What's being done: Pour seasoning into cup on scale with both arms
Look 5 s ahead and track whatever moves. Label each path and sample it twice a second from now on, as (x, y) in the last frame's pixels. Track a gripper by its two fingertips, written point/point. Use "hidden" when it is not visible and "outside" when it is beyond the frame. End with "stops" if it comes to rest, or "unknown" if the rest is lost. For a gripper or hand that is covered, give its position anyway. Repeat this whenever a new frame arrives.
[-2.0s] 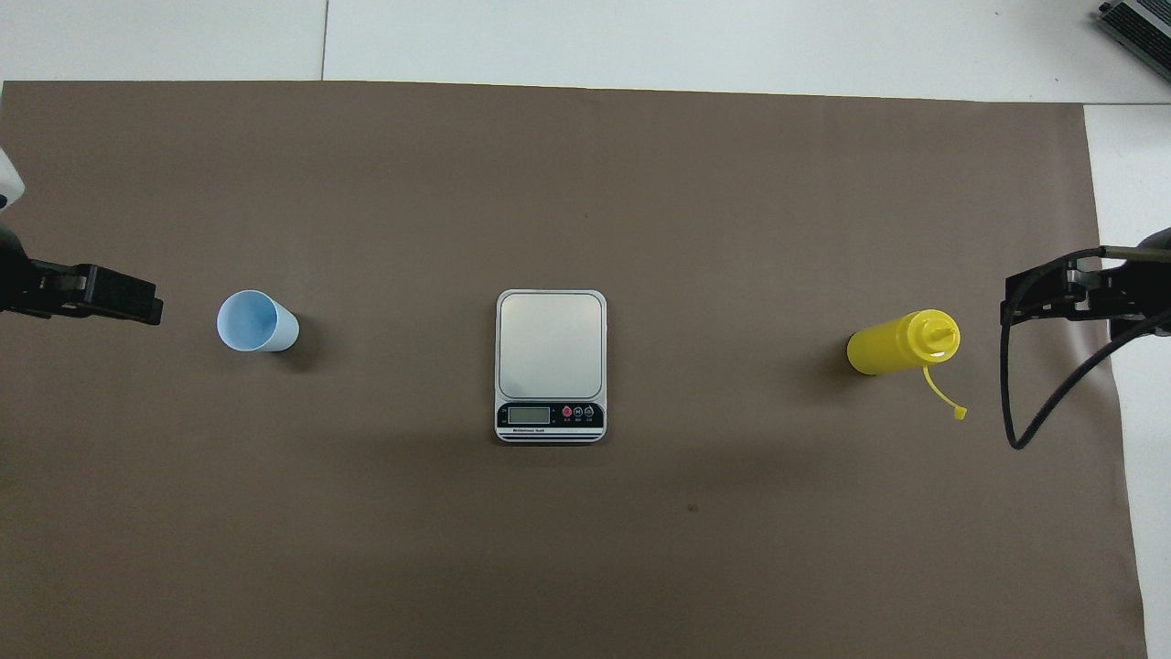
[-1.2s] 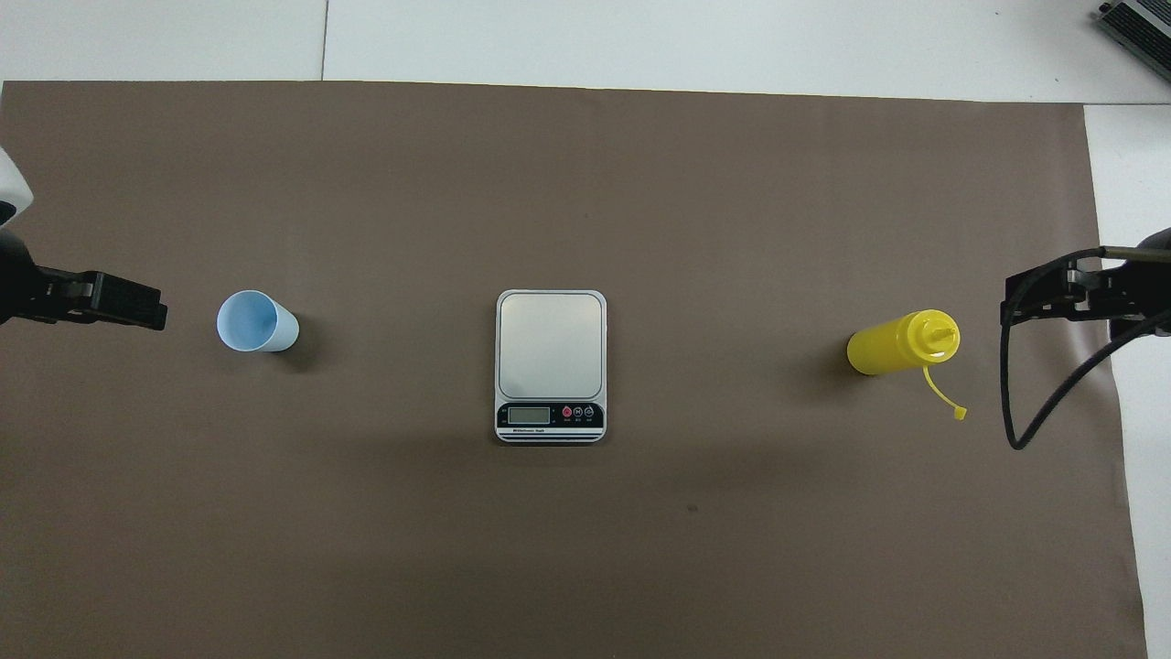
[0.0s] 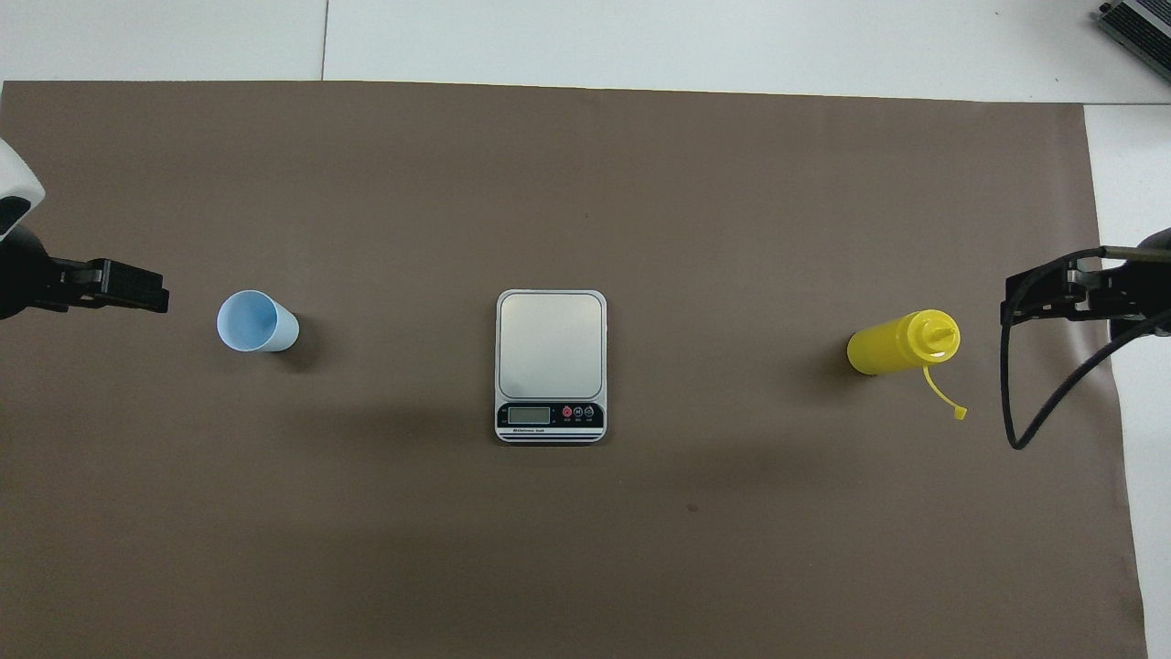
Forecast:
blue cup: (258, 322) (258, 322) (258, 322) (258, 322) (260, 322) (261, 328) (238, 300) (311, 284) (520, 326) (553, 330) (551, 328)
robot's left gripper: (170, 283)/(81, 286) (232, 290)/(160, 296) (243, 311)/(173, 318) (249, 320)/(181, 329) (255, 326)/(194, 336) (238, 332)/(232, 333) (210, 295)/(207, 295) (374, 297)/(371, 298) (521, 337)/(517, 338) stops

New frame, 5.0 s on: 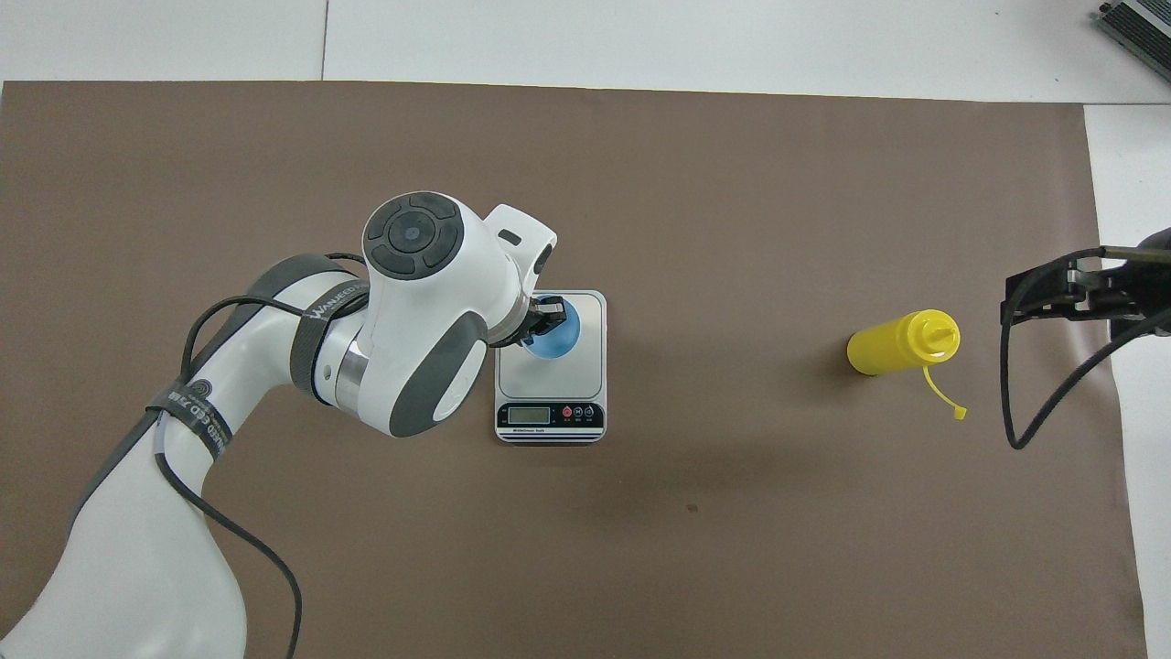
robot's left gripper: (524, 331)/(521, 332) (524, 330)/(521, 331) (534, 327)/(508, 333) (479, 286)/(404, 303) (348, 291)/(260, 300) (235, 299)/(141, 302) (192, 307)/(97, 307) (176, 310)/(79, 310) (144, 309)/(42, 312) stops
robot's right gripper: (1112, 328)/(1008, 314) (1112, 328)/(1008, 314) (1112, 328)/(1008, 314) (1112, 328)/(1008, 314) (1112, 328)/(1008, 314) (1112, 328)/(1008, 314) (1108, 328)/(1004, 314) (1102, 311)/(999, 297) (1124, 278)/(1029, 257) (1080, 293)/(1008, 262) (1018, 323)/(981, 273)

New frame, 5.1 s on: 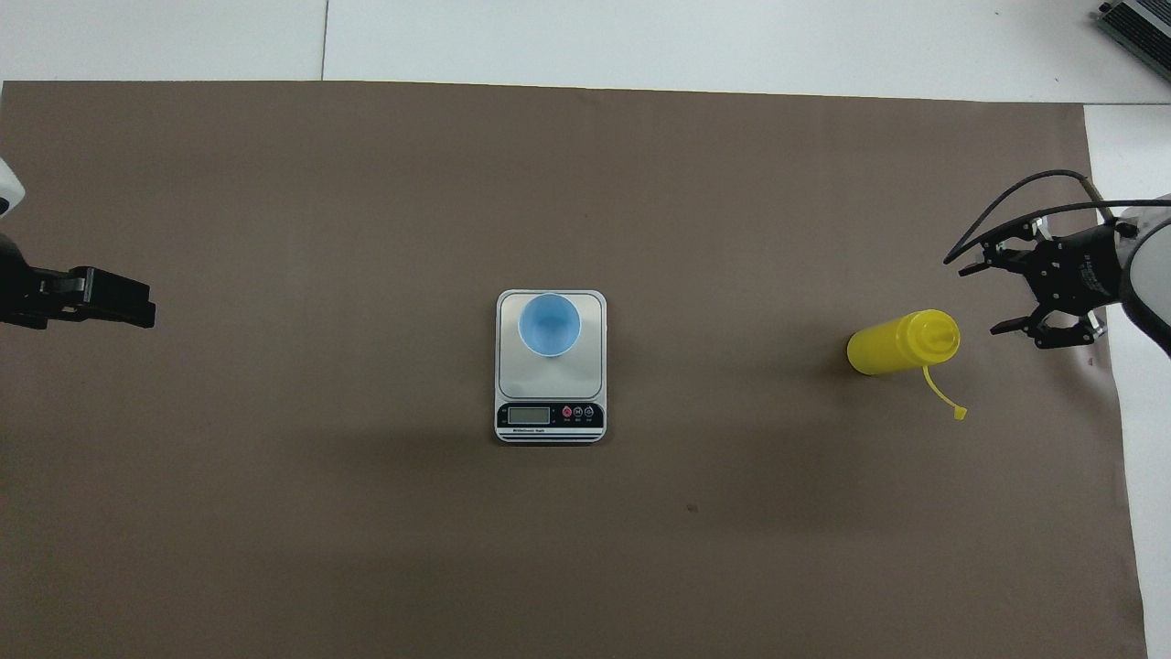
yellow squeeze bottle: (902, 342) (902, 342) (902, 342) (901, 343) (892, 344) (851, 329) (817, 315) (767, 289) (696, 272) (655, 278) (658, 274)
robot's left gripper: (141, 313)/(38, 315) (126, 314)/(21, 317) (120, 314)/(13, 317) (117, 314)/(10, 317) (125, 321)/(20, 323) stops
robot's right gripper: (999, 324)/(969, 271) (980, 343)/(958, 279) (943, 358)/(922, 296) (926, 369)/(905, 308) (905, 363)/(888, 319) (840, 347)/(824, 308) (796, 324)/(783, 286) (769, 295)/(761, 255) (710, 277)/(706, 237) (669, 291)/(659, 253) (665, 293)/(647, 258)

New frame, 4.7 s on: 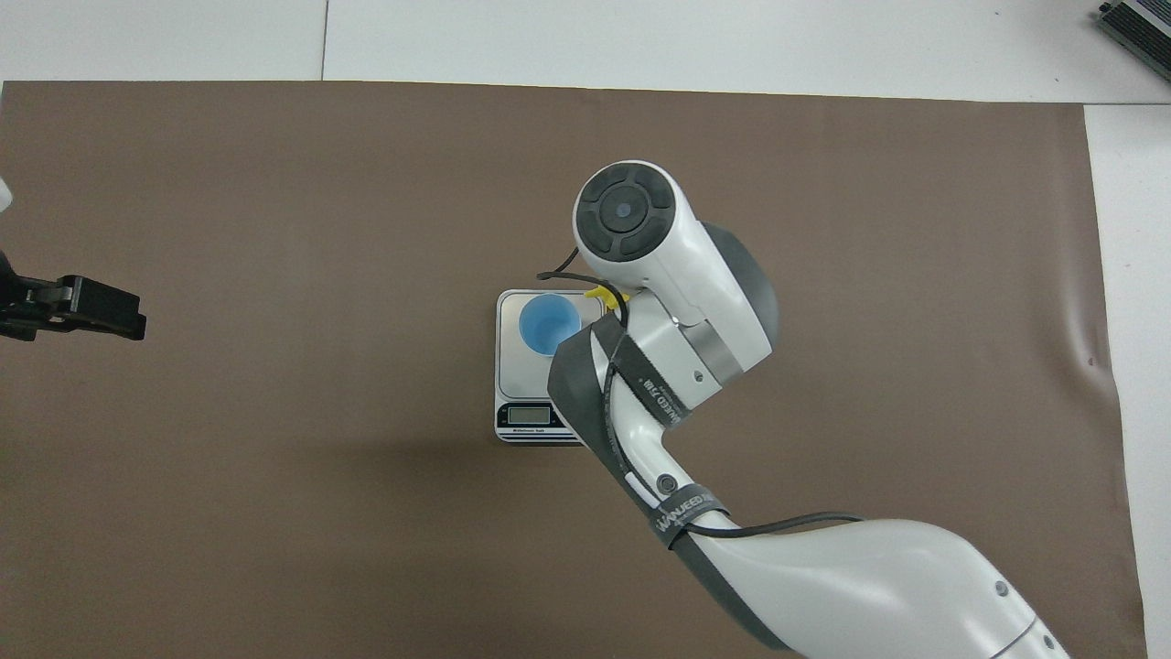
yellow squeeze bottle: (644, 287) (668, 264) (673, 249) (661, 240) (648, 237) (633, 235) (633, 236) (651, 226) (669, 219) (711, 201) (763, 191)
robot's right gripper: (668, 292)/(655, 256) (669, 286)/(650, 252) (677, 272)/(655, 238) (661, 262)/(637, 229) (639, 256)/(613, 224) (636, 255)/(608, 226) (636, 255)/(608, 226) (644, 247)/(618, 215) (670, 248)/(662, 205) (704, 232)/(714, 186) (778, 220)/(798, 177)

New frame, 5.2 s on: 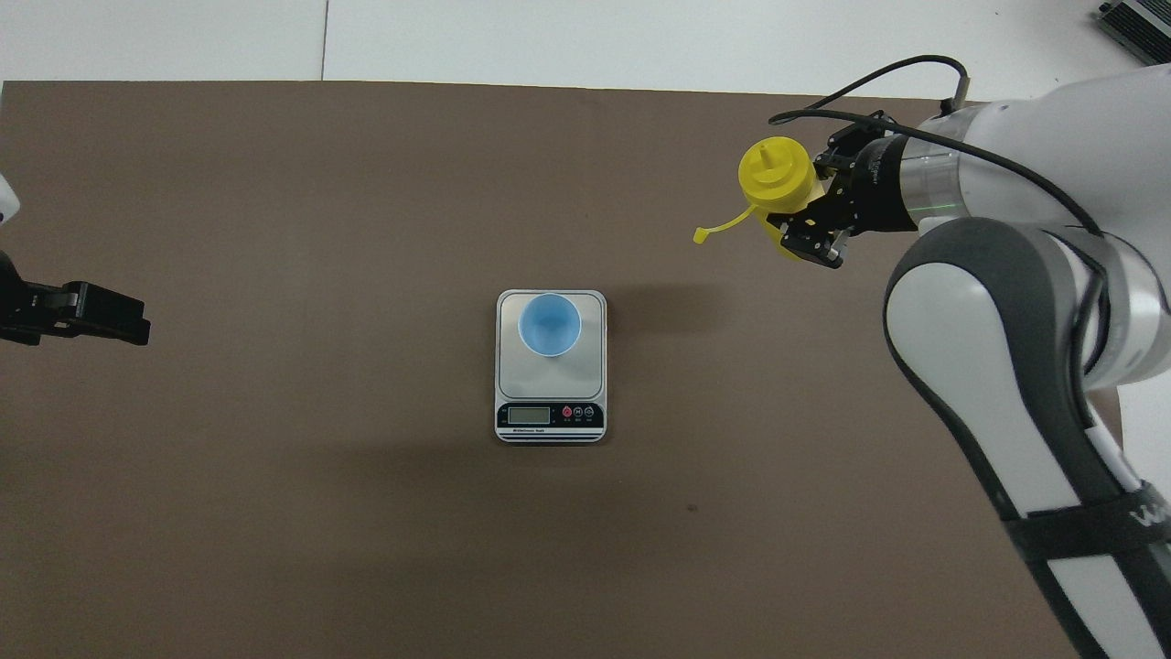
yellow squeeze bottle: (785, 192) (876, 238) (915, 287) (902, 317) (890, 330) (882, 339) (881, 346) stops
robot's right gripper: (809, 228)/(830, 188) (866, 269)/(881, 228) (915, 310)/(927, 270) (893, 335)/(901, 297) (882, 352)/(888, 315) (877, 358)/(883, 318) (885, 372)/(893, 307) (920, 397)/(912, 328) (997, 378)/(961, 314) (988, 350)/(921, 316) (1008, 315)/(931, 293)

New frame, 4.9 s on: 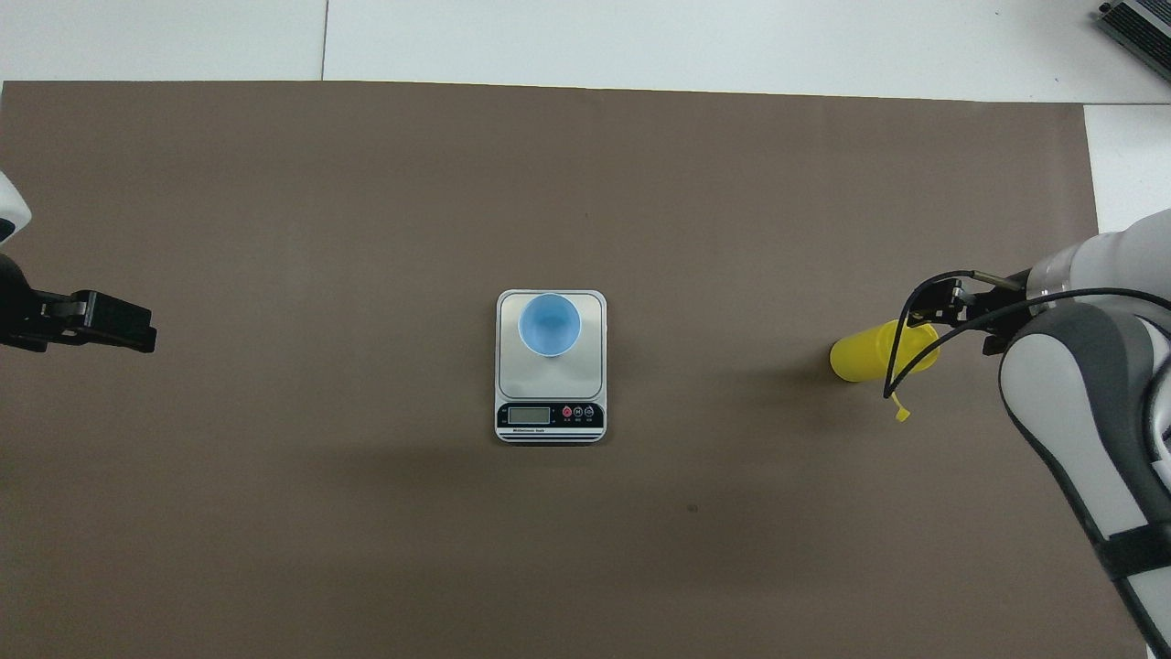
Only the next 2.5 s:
robot's right gripper: (1004, 320)/(929, 297) (1038, 279)/(946, 264) (1094, 284)/(990, 267) (1102, 283)/(995, 279) (1085, 297)/(978, 293) (1075, 321)/(970, 317)

